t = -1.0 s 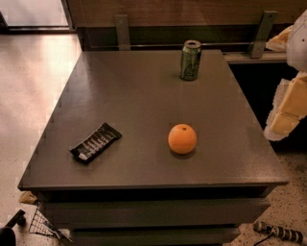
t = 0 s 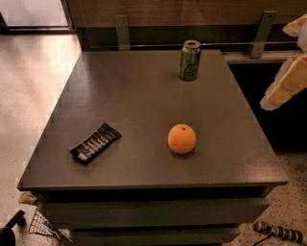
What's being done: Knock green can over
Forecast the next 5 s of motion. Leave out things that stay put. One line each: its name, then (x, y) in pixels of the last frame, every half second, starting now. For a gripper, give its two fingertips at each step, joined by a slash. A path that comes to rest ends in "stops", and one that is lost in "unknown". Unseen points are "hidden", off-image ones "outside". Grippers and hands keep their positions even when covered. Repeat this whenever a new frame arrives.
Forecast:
robot gripper: (265, 105)/(284, 30) (252, 79)/(281, 22) (234, 65)/(265, 25) (214, 59)/(243, 28) (207, 60)/(234, 33) (202, 67)/(229, 41) (197, 72)/(221, 48) (192, 74)/(215, 50) (187, 74)/(209, 50) (183, 67)/(200, 54) (182, 65)/(196, 55)

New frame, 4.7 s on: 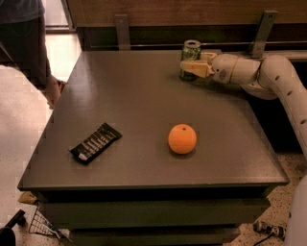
green can: (190, 61) (189, 61) (188, 61) (189, 58) (192, 49) (192, 49) (193, 54) (196, 62) (194, 69) (191, 74) (189, 77)
robot gripper: (182, 65)/(197, 55) (181, 65)/(195, 55) (180, 65)/(194, 56) (181, 62)/(195, 53) (184, 55)/(198, 43) (184, 56)/(197, 42) (186, 62)/(197, 47) (189, 71)/(199, 56) (188, 79)/(198, 63) (186, 84)/(195, 68) (185, 87)/(194, 71)

